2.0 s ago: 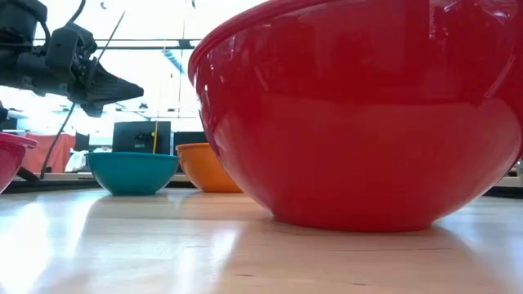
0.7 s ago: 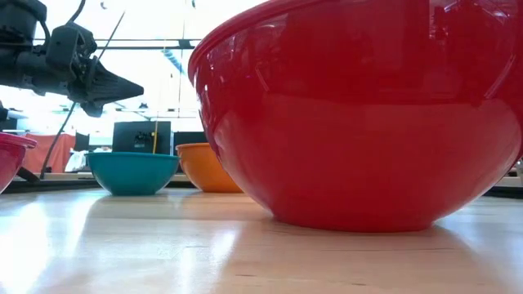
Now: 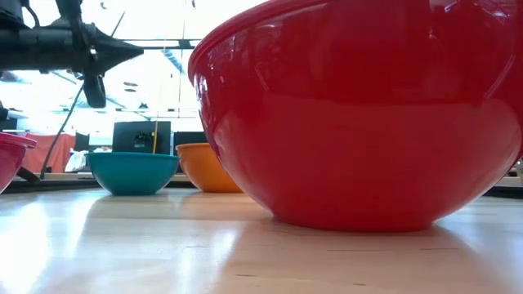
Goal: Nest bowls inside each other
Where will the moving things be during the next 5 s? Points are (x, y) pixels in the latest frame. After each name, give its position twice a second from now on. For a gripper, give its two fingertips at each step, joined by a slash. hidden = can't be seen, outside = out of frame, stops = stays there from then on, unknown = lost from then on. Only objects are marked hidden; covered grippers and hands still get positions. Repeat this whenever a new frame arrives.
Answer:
orange bowl: (222, 167) (222, 167) (222, 167) (222, 167) (222, 167) (222, 167) (223, 167) (225, 167) (225, 165) (233, 129) (255, 64)
robot's left gripper: (141, 45)/(140, 43) (130, 25)/(129, 23) (147, 34)/(147, 32) (163, 56)/(163, 55) (159, 87)/(166, 78) (156, 103)/(169, 89) (157, 102)/(170, 88) (157, 102)/(170, 88) (158, 102)/(171, 87) (161, 98)/(173, 84) (164, 96)/(175, 80)
robot's right gripper: (406, 84)/(401, 96) (411, 3)/(404, 20) (378, 31)/(374, 47) (298, 46)/(302, 56) (276, 110)/(289, 117) (259, 137)/(275, 146) (260, 153)/(268, 156) (263, 154)/(265, 154) (257, 144)/(259, 145) (255, 121)/(256, 122) (262, 74)/(261, 77)

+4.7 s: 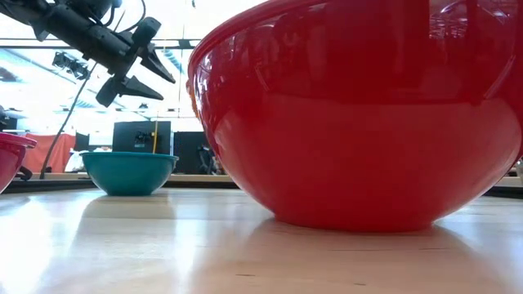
orange bowl: (238, 108) (266, 34) (281, 19) hidden hidden hidden hidden hidden hidden hidden hidden
robot's right gripper: (256, 104)/(257, 106) (268, 66)/(267, 69) (268, 41)/(265, 45) (263, 89)/(260, 92) (274, 98)/(267, 104) (285, 68)/(277, 79) (296, 97)/(293, 107) (357, 134)/(361, 133) (386, 121)/(401, 121) (432, 137)/(455, 136) (425, 163)/(449, 166)

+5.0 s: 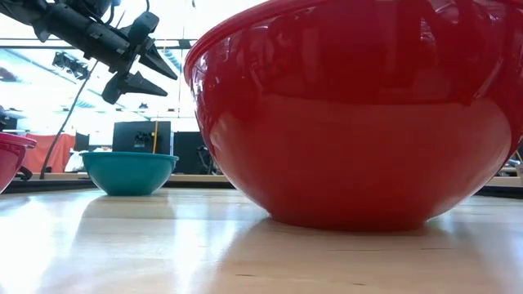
robot's left gripper: (167, 93)/(176, 78) (167, 93)/(176, 78) (167, 93)/(176, 78) (167, 92)/(177, 77) (168, 96)/(178, 82) (178, 98)/(189, 85) stops
robot's right gripper: (425, 163)/(449, 166) (430, 167)/(440, 168) (420, 164)/(423, 165) (394, 155)/(397, 157) (352, 108)/(354, 110) (336, 37)/(336, 41) (318, 51)/(318, 56) (312, 95)/(311, 97) (318, 113)/(316, 115) (328, 109)/(323, 118) (331, 81)/(326, 91)

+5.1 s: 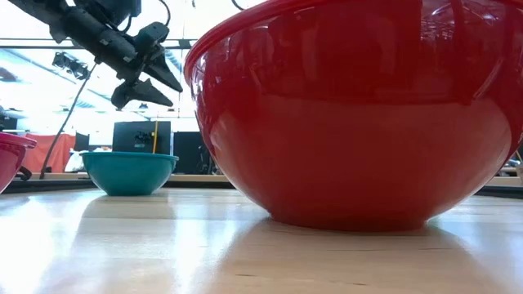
teal bowl: (129, 172) (129, 172) (129, 172) (131, 172) (137, 172) (148, 163) (186, 114) (225, 65) (248, 36) hidden hidden
robot's left gripper: (172, 104)/(181, 90) (137, 140)/(148, 135) (127, 151)/(138, 147) (121, 168)/(129, 166) (125, 169)/(125, 169) (131, 159)/(132, 159) (196, 98)/(196, 96) (244, 58)/(244, 56) (295, 46)/(296, 43) (317, 97)/(318, 95) (299, 131)/(302, 129)
robot's right gripper: (326, 76)/(322, 85) (304, 80)/(304, 89) (305, 83)/(305, 93) (300, 81)/(300, 91) (299, 76)/(298, 86) (301, 73)/(301, 82) (313, 68)/(316, 76) (340, 45)/(345, 52) (350, 31)/(356, 39) (349, 13)/(353, 22) outside/(344, 8)

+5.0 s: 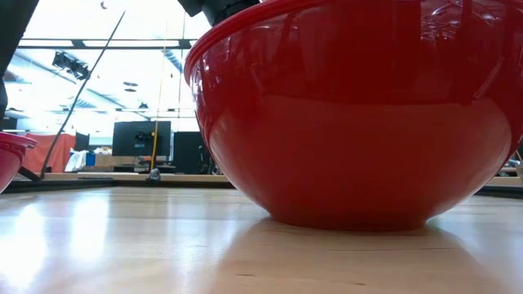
pink bowl: (4, 163) (4, 163) (4, 163) (4, 163) (4, 163) (6, 164) (8, 166) (10, 168) (41, 170) (90, 172) (80, 178)
robot's left gripper: (299, 131)/(302, 129) (292, 121)/(305, 111) (237, 53)/(244, 42) (106, 37)/(92, 21) (7, 105)/outside (7, 161)/outside outside outside (80, 16)/(80, 15) (125, 67)/(125, 66) (99, 135)/(85, 122)
robot's right gripper: outside/(344, 8) outside outside outside outside stops

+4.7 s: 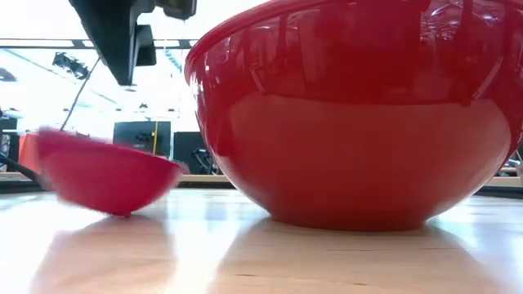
pink bowl: (110, 172) (64, 180) (67, 178) (68, 179) (62, 164) (92, 45) hidden hidden hidden hidden hidden
robot's left gripper: (125, 83)/(124, 78) (84, 138)/(62, 119) (58, 128)/(18, 99) (7, 155)/outside outside (51, 12)/(49, 10) outside (351, 95)/(350, 94) (352, 92)/(352, 69) (357, 95)/(366, 71) (327, 171)/(335, 163)

